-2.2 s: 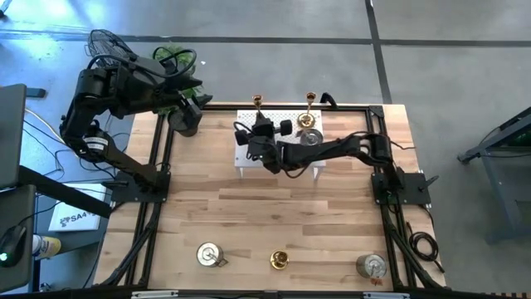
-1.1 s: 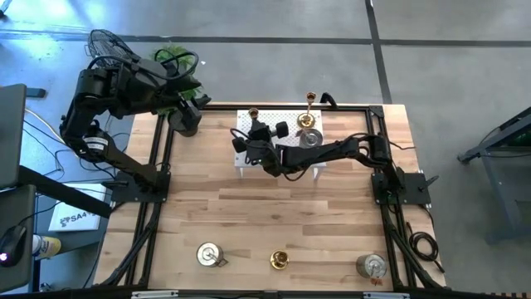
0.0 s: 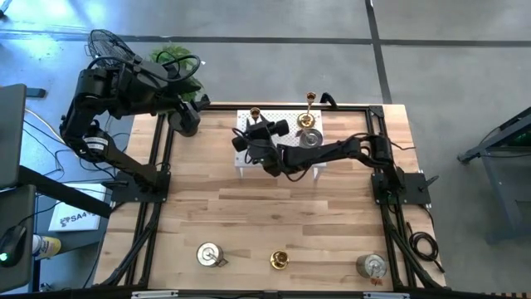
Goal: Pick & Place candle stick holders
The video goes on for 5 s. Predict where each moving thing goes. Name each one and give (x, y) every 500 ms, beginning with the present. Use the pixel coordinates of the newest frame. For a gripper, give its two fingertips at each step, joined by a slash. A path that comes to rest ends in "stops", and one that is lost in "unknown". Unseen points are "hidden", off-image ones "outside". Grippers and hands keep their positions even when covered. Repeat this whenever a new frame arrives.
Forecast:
robot's left gripper: (201, 89)/(210, 103) (200, 91)/(209, 105) (191, 87)/(200, 101) (194, 110)/(198, 123) (206, 142)/(207, 154) (239, 167)/(240, 180) (247, 169)/(249, 181) stops
robot's right gripper: (248, 118)/(259, 114) (248, 119)/(261, 113) (255, 129)/(269, 123) (279, 143)/(294, 133) (339, 161)/(351, 146) (402, 217)/(399, 195) (417, 231)/(412, 207) (416, 233)/(412, 207) (408, 230)/(405, 199) (401, 228)/(400, 194) (401, 229)/(399, 196)

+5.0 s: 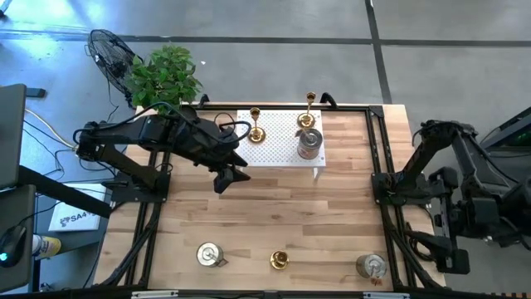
robot's right gripper: (401, 229)/(399, 196) (404, 248)/(399, 211) (396, 248)/(389, 211) (387, 219)/(387, 188) (385, 214)/(388, 183) (386, 214)/(388, 183) (386, 214)/(388, 183) (387, 217)/(388, 185) (389, 226)/(387, 193) (380, 221)/(383, 186) (378, 220)/(383, 181)

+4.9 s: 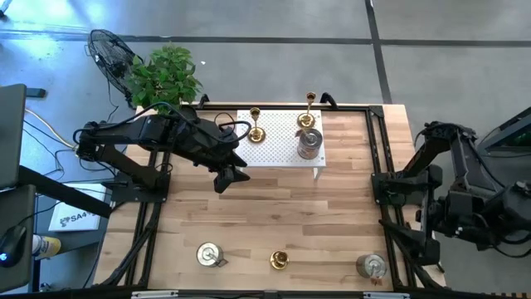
robot's right gripper: (378, 220)/(383, 181) (377, 218)/(382, 180) (380, 222)/(385, 183) (386, 192)/(393, 152) (388, 157)/(403, 116) (375, 90)/(406, 54) (377, 42)/(414, 13) (335, 134)/(343, 105) (345, 189)/(346, 165) (346, 208)/(357, 187) (347, 217)/(369, 207)

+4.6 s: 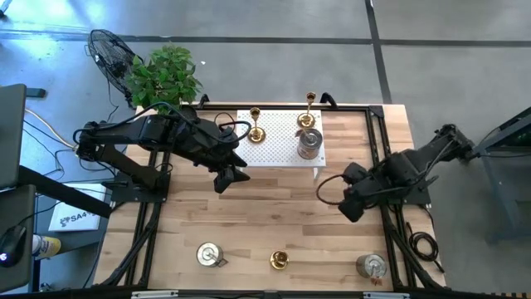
robot's right gripper: (345, 208)/(360, 190) (351, 219)/(373, 211) (356, 248)/(380, 240) (343, 259)/(365, 252) (337, 257)/(360, 249) (335, 253)/(356, 244) (330, 247)/(351, 238) (337, 251)/(359, 242) (357, 269)/(379, 258) (365, 272)/(389, 262) (360, 278)/(382, 268)

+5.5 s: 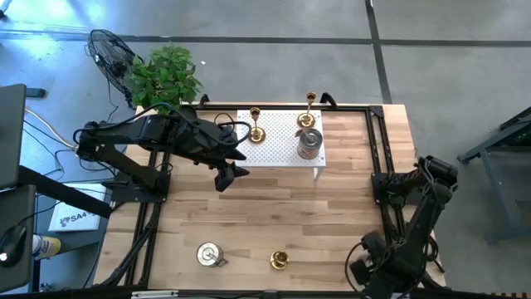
steel pot with brown handle: hidden hidden hidden hidden (358, 248) (339, 216) (313, 170) (295, 150) (286, 150) (281, 152) (281, 148)
robot's left gripper: (246, 159)/(249, 173) (246, 159)/(249, 172) (246, 159)/(249, 172) (246, 159)/(249, 173) (246, 159)/(249, 172) (245, 164)/(248, 177) (239, 166)/(243, 179) (235, 175)/(238, 187) (229, 176)/(233, 189) stops
robot's right gripper: (366, 267)/(389, 256) (364, 268)/(386, 257) (360, 274)/(380, 263) (358, 268)/(377, 259) (357, 259)/(375, 248) (340, 220)/(358, 207) (315, 174)/(330, 159) (293, 153)/(305, 134) (286, 157)/(297, 137) (278, 161)/(287, 141) (278, 152)/(288, 134)

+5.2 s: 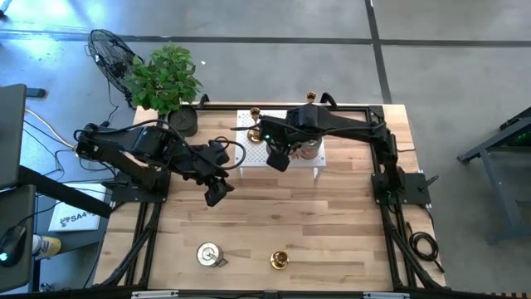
robot's left gripper: (228, 176)/(234, 189) (228, 176)/(233, 189) (228, 178)/(232, 191) (228, 178)/(233, 191) (227, 180)/(232, 193) (228, 181)/(232, 194) (231, 173)/(237, 186) (236, 181)/(240, 194) (234, 174)/(239, 187) (238, 175)/(240, 193) (240, 177)/(242, 204)
robot's right gripper: (277, 154)/(287, 136) (277, 156)/(286, 138) (275, 155)/(285, 136) (274, 155)/(284, 136) (275, 152)/(286, 132) (279, 148)/(291, 128) (285, 169)/(295, 145) (290, 194)/(298, 167) (293, 201)/(301, 174) (289, 206)/(298, 180) (287, 214)/(296, 187)

